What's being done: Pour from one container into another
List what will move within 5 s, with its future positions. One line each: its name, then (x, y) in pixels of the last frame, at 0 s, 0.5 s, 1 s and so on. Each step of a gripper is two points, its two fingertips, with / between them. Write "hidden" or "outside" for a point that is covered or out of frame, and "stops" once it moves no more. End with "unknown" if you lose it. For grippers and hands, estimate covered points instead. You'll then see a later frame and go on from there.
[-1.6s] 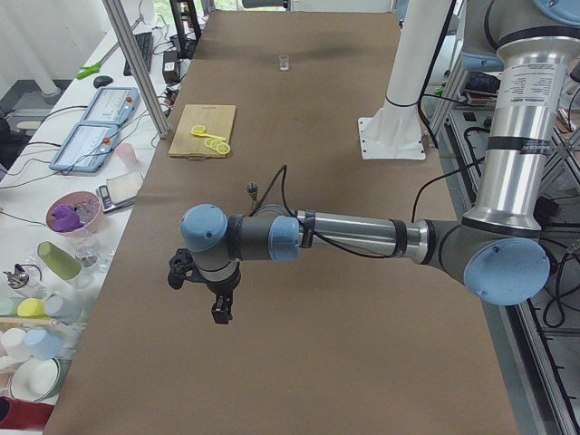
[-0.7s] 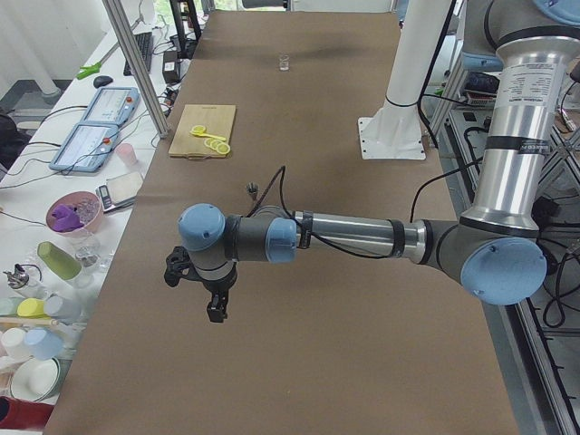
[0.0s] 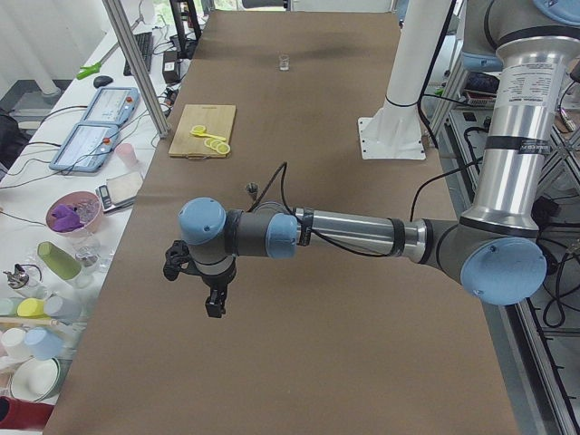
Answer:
robot's left gripper: (222, 310)/(231, 278) (219, 302)/(229, 270) (219, 275)/(227, 244) (215, 229)/(223, 203) (214, 189)/(220, 165) (210, 160)/(213, 135) (203, 142)/(207, 120) (223, 140)/(225, 119) (241, 162)/(240, 142) (241, 178)/(239, 158) (246, 183)/(243, 163)
robot's right gripper: (287, 8)/(287, 2) (286, 8)/(287, 2) (286, 8)/(287, 2) (286, 8)/(287, 2) (286, 8)/(287, 2) (286, 8)/(287, 2) (286, 8)/(286, 2) (286, 8)/(286, 2) (285, 9)/(285, 3) (286, 17)/(284, 11) (287, 31)/(282, 25)

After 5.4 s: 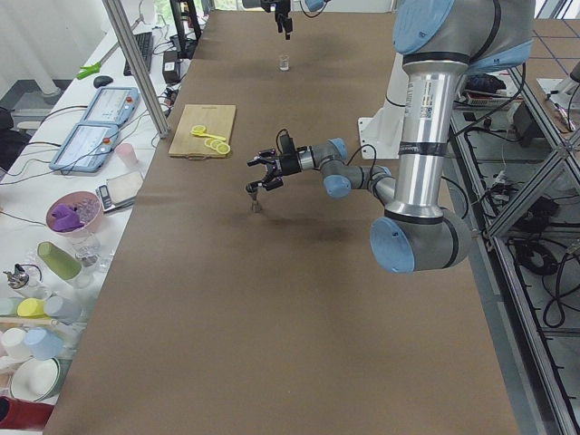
steel jigger: (254, 198) (254, 198) (254, 198) (254, 198) (254, 198) (254, 198) (254, 198) (254, 197) (254, 193) (254, 180) (255, 160)
robot's left gripper: (251, 186)/(249, 167) (253, 193)/(250, 174) (252, 198)/(249, 179) (253, 203)/(249, 185) (252, 206)/(249, 188) (253, 207)/(249, 189) (251, 205)/(249, 198) (250, 204)/(249, 199) (250, 201)/(249, 197) (250, 187)/(249, 183) (250, 165)/(249, 162)
robot's right gripper: (289, 41)/(281, 34) (296, 41)/(284, 36) (304, 47)/(290, 44) (300, 49)/(285, 46) (296, 50)/(282, 47) (293, 52)/(279, 49) (292, 56)/(278, 53) (290, 60)/(276, 58) (290, 63)/(277, 60) stops

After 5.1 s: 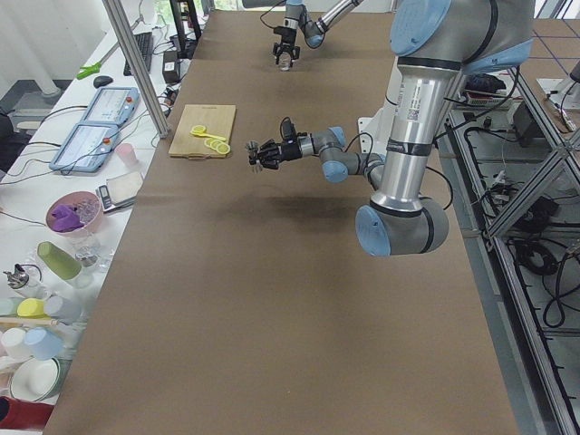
steel jigger: (255, 157) (256, 145) (258, 134) (260, 123) (258, 114) (256, 106) hidden hidden hidden hidden hidden
robot's left gripper: (250, 163)/(249, 159) (251, 154)/(251, 151) (254, 145)/(256, 142) (256, 128)/(258, 126) (249, 109)/(252, 108) (251, 107)/(255, 107) (254, 104)/(259, 104) (248, 104)/(253, 104) (245, 103)/(250, 103) (257, 98)/(261, 98) (266, 96)/(271, 95)
robot's right gripper: (291, 67)/(278, 64) (288, 68)/(279, 67) (287, 68)/(279, 66) (286, 66)/(278, 65) (283, 65)/(275, 64) (285, 66)/(276, 65) (286, 71)/(277, 70) (288, 72)/(279, 70) (291, 74)/(282, 72) (287, 79)/(277, 77) (286, 80)/(276, 78)

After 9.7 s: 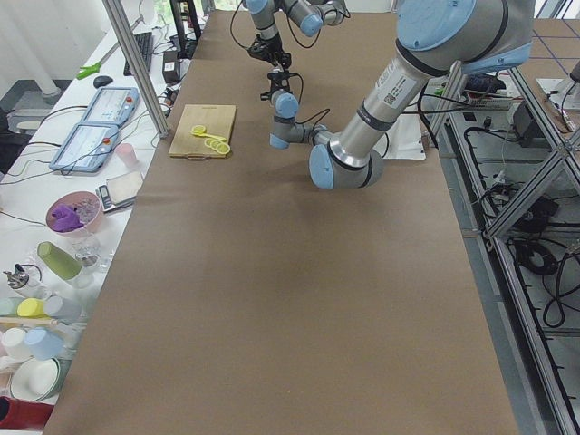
steel jigger: hidden hidden hidden hidden hidden hidden hidden hidden (266, 98) (259, 105) (252, 113)
small clear glass: (280, 70) (280, 70) (280, 71) (278, 70) (277, 68) (279, 60) (282, 51) (284, 46) (286, 43) (288, 45) (289, 48)
robot's left gripper: (272, 93)/(276, 93) (272, 93)/(276, 93) (272, 93)/(276, 93) (273, 94)/(277, 94) (273, 94)/(278, 94) (273, 94)/(278, 94) (273, 95)/(278, 94) (270, 94)/(275, 94) (265, 99)/(269, 98) (258, 105)/(262, 104) (249, 115)/(253, 114)
robot's right gripper: (287, 74)/(279, 72) (288, 73)/(280, 71) (288, 73)/(280, 70) (288, 72)/(280, 69) (285, 73)/(276, 70) (287, 70)/(278, 67) (288, 59)/(280, 57) (290, 53)/(281, 51) (292, 50)/(283, 48) (291, 53)/(283, 51) (293, 55)/(285, 53)

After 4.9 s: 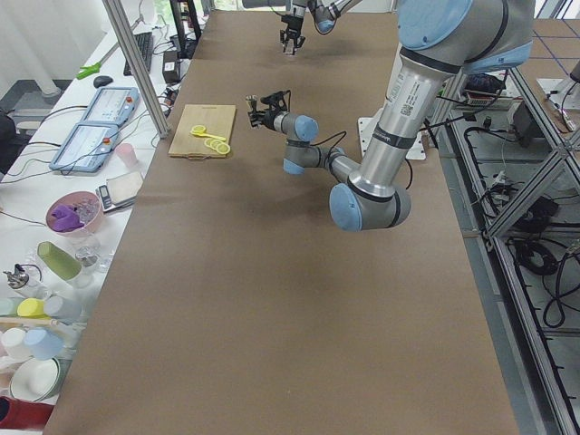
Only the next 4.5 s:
steel jigger: (253, 111) (245, 123) (240, 134) (240, 148) (240, 162) (241, 176) (247, 180) (253, 180) (258, 182) (256, 187)
robot's left gripper: (250, 114)/(254, 112) (242, 126)/(246, 124) (235, 141)/(238, 138) (229, 155)/(231, 152) (227, 167)/(227, 164) (235, 184)/(234, 180) (255, 193)/(254, 188) (259, 188)/(259, 184) (252, 186)/(252, 182) (250, 188)/(249, 181)
robot's right gripper: (293, 55)/(285, 52) (291, 58)/(283, 55) (291, 58)/(284, 55) (292, 57)/(285, 54) (297, 53)/(283, 49) (299, 46)/(286, 42) (303, 37)/(291, 34) (306, 28)/(298, 24) (312, 21)/(309, 14) (316, 13)/(315, 4)

